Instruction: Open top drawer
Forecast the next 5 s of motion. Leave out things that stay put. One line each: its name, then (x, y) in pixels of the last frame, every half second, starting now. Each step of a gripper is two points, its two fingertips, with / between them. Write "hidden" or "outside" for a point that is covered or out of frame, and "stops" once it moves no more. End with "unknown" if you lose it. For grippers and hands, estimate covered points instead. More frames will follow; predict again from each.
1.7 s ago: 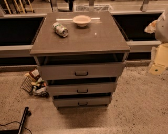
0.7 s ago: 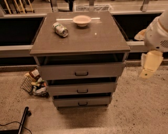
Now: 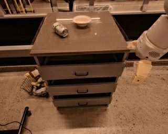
robot gripper with yellow fingers: (127, 47)/(135, 83) (118, 55)/(126, 89) (113, 59)/(121, 92) (110, 62)/(118, 92) (107, 62)/(115, 91) (105, 61)/(113, 89) (105, 60)/(111, 86) (105, 58)/(110, 84) (104, 60)/(106, 81) (103, 63)/(104, 77) (103, 66)/(104, 76)

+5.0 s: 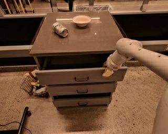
grey drawer with black handle: (81, 70) (81, 72) (81, 72) (81, 72) (81, 72) (81, 73) (81, 73) (82, 75) (82, 78) (82, 80) (82, 81)
robot gripper with yellow fingers: (103, 66)/(104, 76) (103, 70)/(104, 79) (103, 72)/(104, 80) (102, 71)/(105, 82) (101, 69)/(106, 90) (100, 69)/(108, 94) (100, 72)/(107, 94) (100, 77)/(106, 93) (101, 83)/(105, 94) (101, 87)/(104, 96) (102, 88)/(105, 97)

